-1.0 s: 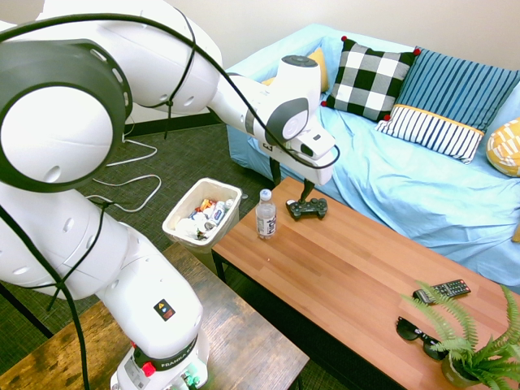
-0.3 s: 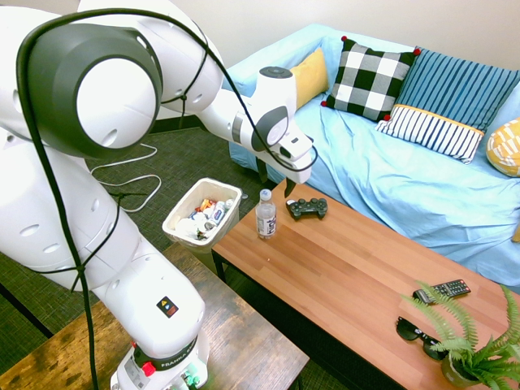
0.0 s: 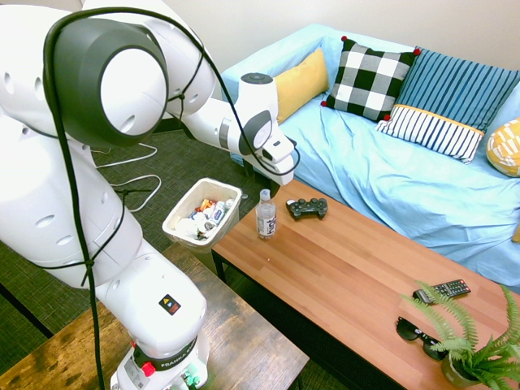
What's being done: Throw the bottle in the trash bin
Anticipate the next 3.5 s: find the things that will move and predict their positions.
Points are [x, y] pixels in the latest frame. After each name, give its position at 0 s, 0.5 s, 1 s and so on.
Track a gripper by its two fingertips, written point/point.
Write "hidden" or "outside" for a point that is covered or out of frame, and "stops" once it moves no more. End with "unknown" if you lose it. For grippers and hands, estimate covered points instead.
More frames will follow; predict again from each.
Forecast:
clear plastic bottle: [266, 216] [266, 216] [266, 216] [266, 216] [266, 216] [258, 206] [233, 174] [217, 153]
robot gripper: [252, 183]/[272, 197] [251, 189]/[270, 205] [254, 189]/[272, 204] [256, 191]/[274, 206] [260, 194]/[272, 205] [253, 186]/[261, 192] [225, 153]/[233, 159] [206, 132]/[214, 137]

